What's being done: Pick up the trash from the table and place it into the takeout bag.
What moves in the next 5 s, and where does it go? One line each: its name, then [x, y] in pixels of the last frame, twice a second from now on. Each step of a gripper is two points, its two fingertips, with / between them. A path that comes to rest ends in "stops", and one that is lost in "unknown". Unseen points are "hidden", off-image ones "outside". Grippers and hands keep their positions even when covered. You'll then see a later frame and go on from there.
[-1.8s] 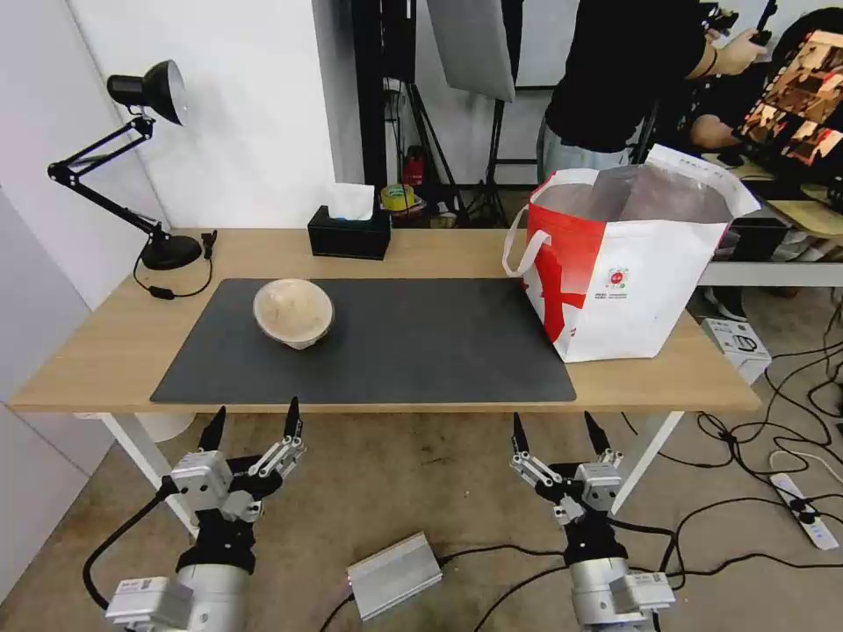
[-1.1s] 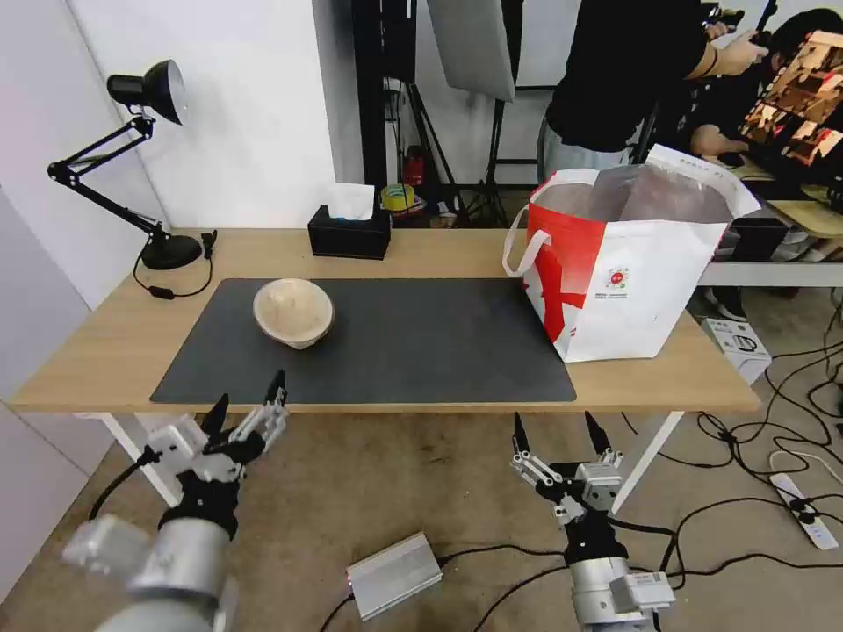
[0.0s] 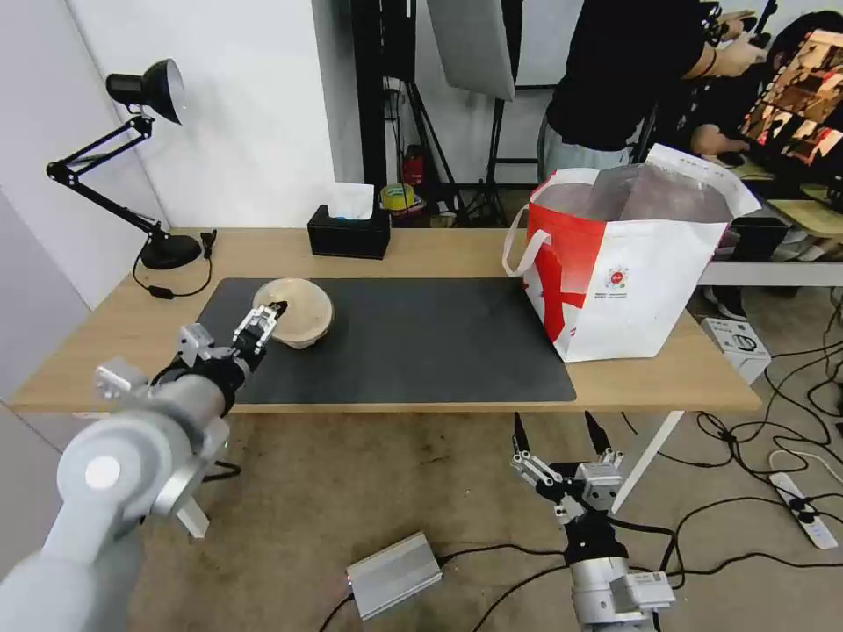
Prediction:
beige paper bowl with lid: [292, 312] [292, 312] [292, 312] [292, 312] [292, 312] [292, 312] [292, 312] [299, 307] [310, 303] [327, 298] [345, 263]
robot's left gripper: [262, 351]/[283, 302] [244, 359]/[266, 310] [245, 353]/[266, 305] [268, 344]/[290, 298] [274, 343]/[296, 298] [283, 340]/[305, 296] [280, 340]/[302, 296] [289, 334]/[303, 306] [296, 323]/[298, 319] [304, 316]/[304, 316] [315, 285]/[316, 285]

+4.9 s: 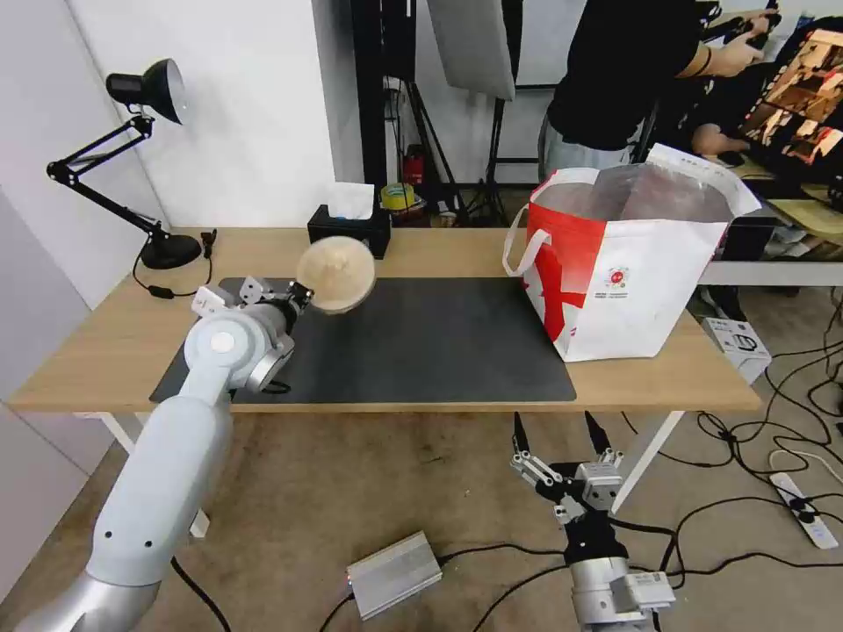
beige paper bowl with lid: [335, 275] [387, 215] [441, 163] [501, 140] [543, 134] [595, 150] [584, 169] [565, 182] [594, 188] [615, 187] hidden
robot's left gripper: [313, 289]/[313, 289] [347, 233]/[347, 232] [415, 181]/[415, 181] [466, 154]/[466, 154] [501, 150]/[502, 150] [554, 163]/[554, 163] [544, 176]/[544, 176] [531, 187]/[531, 187] [555, 188]/[555, 188] [572, 181]/[580, 182] [551, 177]/[587, 184]

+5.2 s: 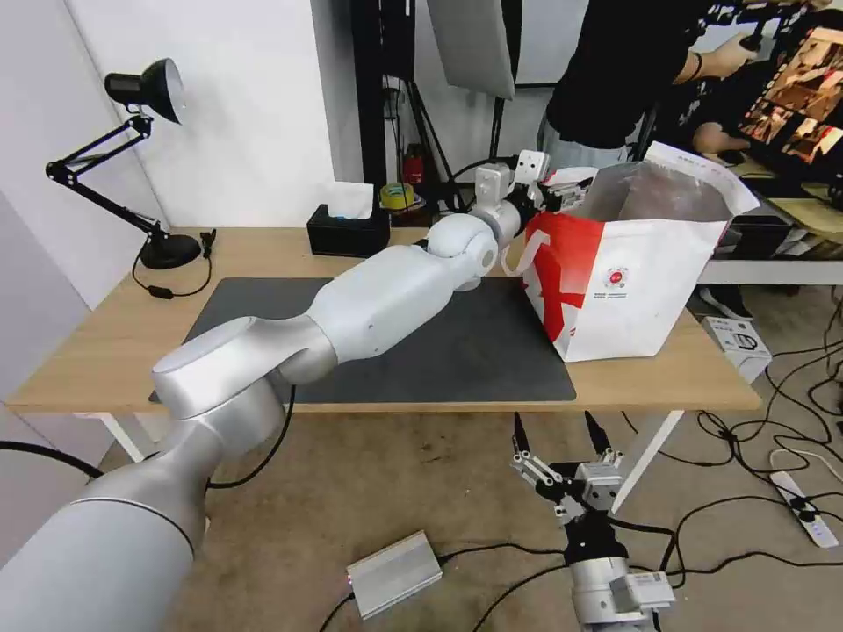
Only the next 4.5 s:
robot's left gripper: [546, 172]/[591, 181] [473, 122]/[529, 131] [428, 141]/[485, 149] [391, 169]/[450, 174] [340, 205]/[400, 212] [288, 247]/[352, 251] [261, 298]/[331, 301] [215, 349]/[296, 349] [218, 388]/[299, 383] [238, 425]/[316, 419]

